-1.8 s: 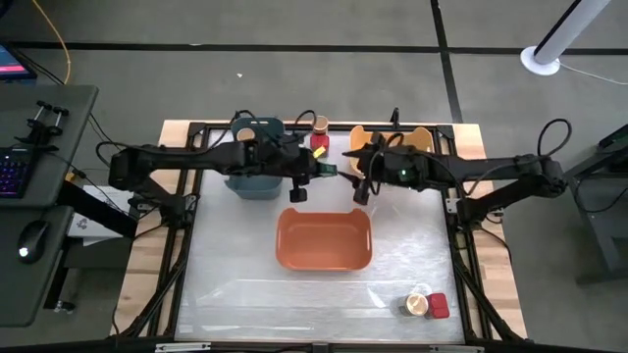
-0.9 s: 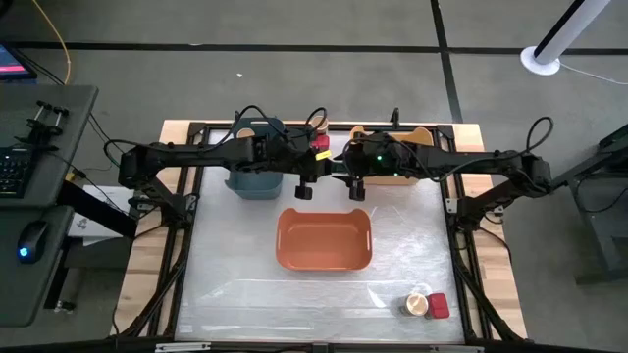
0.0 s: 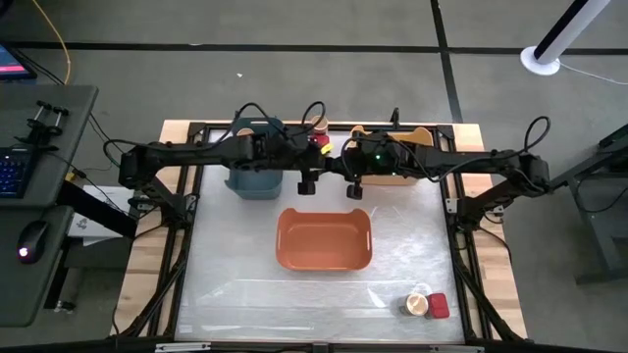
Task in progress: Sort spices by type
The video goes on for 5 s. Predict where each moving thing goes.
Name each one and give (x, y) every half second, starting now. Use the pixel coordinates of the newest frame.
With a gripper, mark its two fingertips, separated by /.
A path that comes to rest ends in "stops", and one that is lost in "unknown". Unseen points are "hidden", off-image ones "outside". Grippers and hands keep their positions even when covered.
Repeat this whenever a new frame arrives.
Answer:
dark green spice box: (337, 165) (363, 154) hidden hidden hidden hidden hidden hidden (395, 147) (386, 148) (373, 149)
robot's left gripper: (329, 151)/(330, 166) (293, 143)/(298, 161) (310, 138)/(317, 154) (317, 147)/(324, 162) (316, 147)/(324, 162) (315, 150)/(322, 164) (313, 152)/(321, 167) (312, 153)/(319, 168) (310, 144)/(318, 157) (310, 144)/(318, 157) (326, 138)/(329, 158)
robot's right gripper: (330, 171)/(331, 164) (366, 162)/(368, 156) (387, 144)/(391, 139) (395, 144)/(401, 143) (394, 144)/(400, 145) (393, 146)/(400, 147) (388, 149)/(395, 149) (387, 142)/(394, 141) (393, 148)/(400, 146) (389, 141)/(395, 140) (362, 150)/(365, 145)

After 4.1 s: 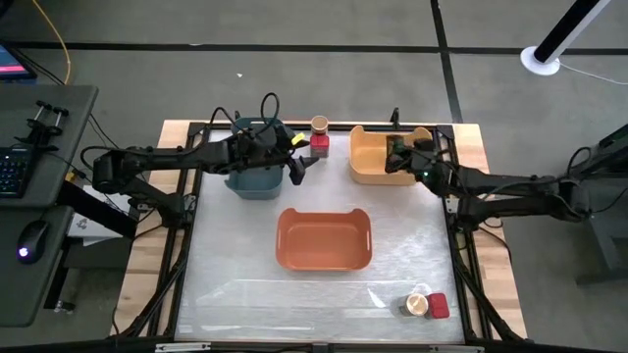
dark green spice box: (395, 147) (383, 148) (371, 150) (358, 151) (359, 143) (360, 136) (360, 133) (358, 133) (355, 141) (348, 156) (347, 158)
robot's left gripper: (310, 144)/(318, 157) (310, 143)/(319, 157) (331, 139)/(332, 159) (346, 142)/(346, 162) (346, 140)/(347, 159) (359, 129)/(356, 145) (364, 124)/(363, 141) (364, 133)/(363, 138) (358, 132)/(358, 137) (343, 157)/(343, 162) (341, 157)/(342, 163)
robot's right gripper: (393, 145)/(400, 145) (380, 144)/(386, 142) (361, 152)/(364, 145) (362, 156)/(364, 148) (360, 151)/(362, 143) (366, 138)/(368, 130) (362, 139)/(363, 131) (366, 135)/(367, 127) (377, 126)/(380, 113) (359, 154)/(364, 134) (347, 167)/(347, 147)

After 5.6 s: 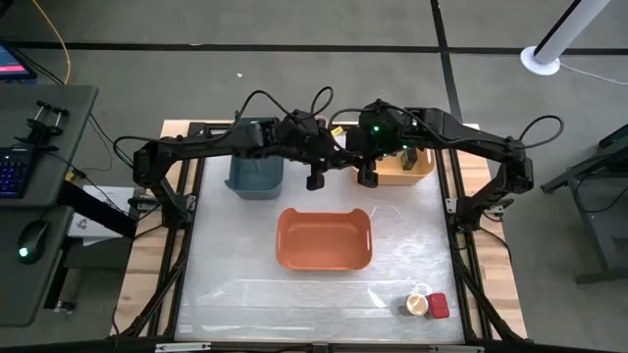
dark green spice box: (347, 158) (361, 156) (395, 138) (399, 145) (398, 152) stops
robot's left gripper: (342, 157)/(342, 164) (333, 144)/(334, 161) (300, 144)/(305, 158) (276, 152)/(283, 163) (277, 149)/(285, 160) stops
robot's right gripper: (344, 163)/(345, 154) (366, 159)/(367, 151) (394, 132)/(399, 126) (394, 145)/(401, 143) (392, 149)/(399, 148) (391, 152)/(398, 151) (392, 151)/(403, 151) (391, 140)/(402, 138) (337, 121)/(344, 118) (319, 138)/(319, 138) (319, 137)/(319, 137)

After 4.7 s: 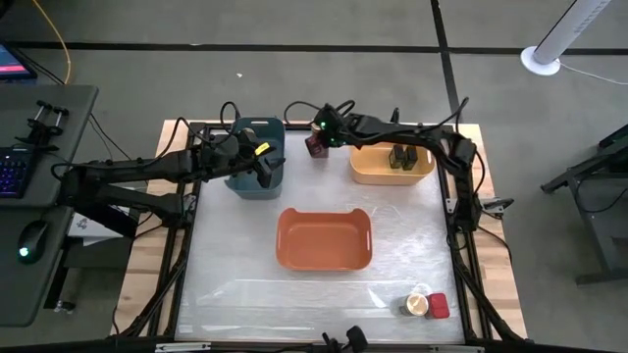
dark green spice box: (396, 156) (395, 155) (394, 155) (390, 152) (386, 150) stops
dark green spice box: (409, 157) (408, 156) (406, 155) (402, 152) (398, 149) stops
red spice tin: (319, 146) (318, 147) (317, 149) (316, 155) (316, 162) (316, 163) (316, 165) (315, 176) (341, 192) (368, 202) (378, 205)
robot's right gripper: (321, 138)/(321, 138) (318, 141)/(318, 141) (314, 153)/(314, 153) (313, 159)/(313, 159) (309, 161)/(309, 161) (312, 152)/(312, 152) (313, 153)/(313, 153) (311, 174)/(311, 174) (339, 189)/(339, 189) (381, 199)/(381, 199) (390, 188)/(390, 188)

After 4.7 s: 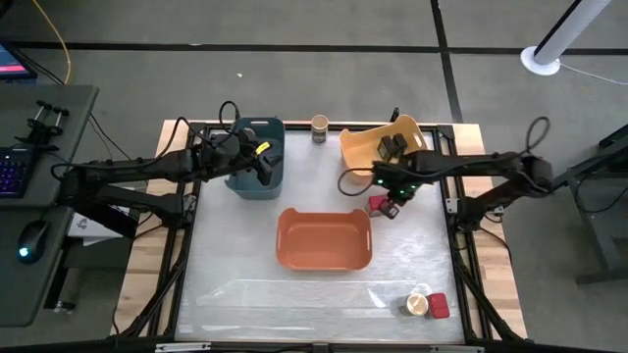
red spice tin: (378, 205) (378, 205) (379, 204) (378, 204) (376, 202) (367, 198) (351, 226) (347, 230) (343, 234) stops
robot's left gripper: (273, 145)/(282, 155) (273, 145)/(282, 155) (273, 147)/(282, 156) (272, 148)/(281, 157) (272, 148)/(281, 157) (272, 147)/(281, 157) (275, 152)/(283, 162) (277, 155)/(284, 167) (277, 155)/(284, 167) (277, 155)/(284, 167) (279, 164)/(284, 176)
robot's right gripper: (394, 200)/(394, 200) (384, 186)/(384, 186) (379, 213)/(379, 195) (379, 216)/(377, 195) (383, 210)/(383, 197) (367, 198)/(364, 184) (350, 230)/(337, 219) (351, 242)/(338, 230) (352, 237)/(341, 224) (320, 231)/(320, 230) (324, 230)/(324, 230)

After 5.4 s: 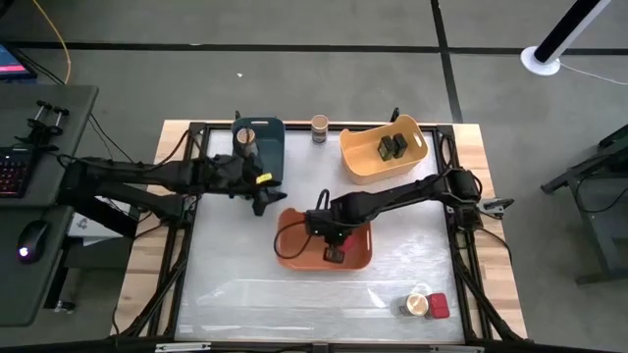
red spice tin: (437, 306) (437, 306) (437, 306) (437, 306) (437, 306) (437, 307) (422, 270) (415, 248) (411, 232) hidden hidden
robot's left gripper: (281, 183)/(286, 194) (280, 196)/(286, 206) (282, 192)/(288, 202) (282, 189)/(288, 199) stops
robot's right gripper: (330, 239)/(330, 239) (339, 252)/(339, 252) (356, 241)/(356, 241) (438, 292)/(438, 292) (443, 304)/(443, 304) (441, 305)/(441, 305) (427, 266)/(427, 266) (412, 227)/(412, 227) (409, 218)/(409, 218) (412, 218)/(428, 217) (406, 219)/(427, 221)

